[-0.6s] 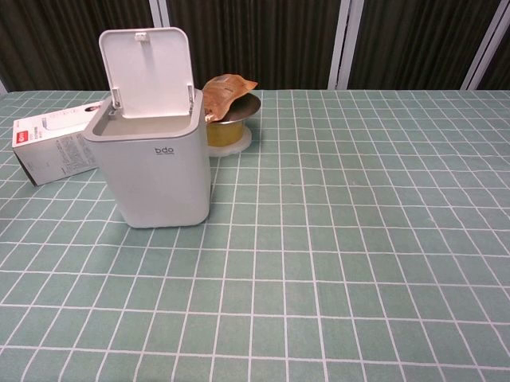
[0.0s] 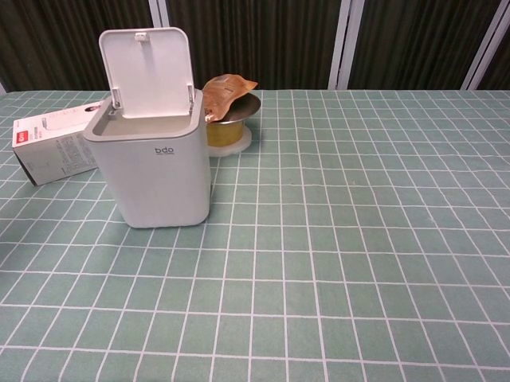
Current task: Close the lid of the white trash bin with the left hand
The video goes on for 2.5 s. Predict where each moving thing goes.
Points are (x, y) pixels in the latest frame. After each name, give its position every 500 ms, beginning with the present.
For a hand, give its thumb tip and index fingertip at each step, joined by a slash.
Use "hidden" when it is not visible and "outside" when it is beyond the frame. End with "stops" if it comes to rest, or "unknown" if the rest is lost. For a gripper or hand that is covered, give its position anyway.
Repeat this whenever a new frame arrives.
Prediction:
white trash bin lid: (148, 73) (149, 73) (148, 74) (146, 90) (146, 113) (145, 112)
left robot hand: outside (65, 28)/(77, 7) (125, 52)/(143, 24) (123, 93)/(150, 67) (106, 128)/(150, 106) (100, 120)/(147, 86)

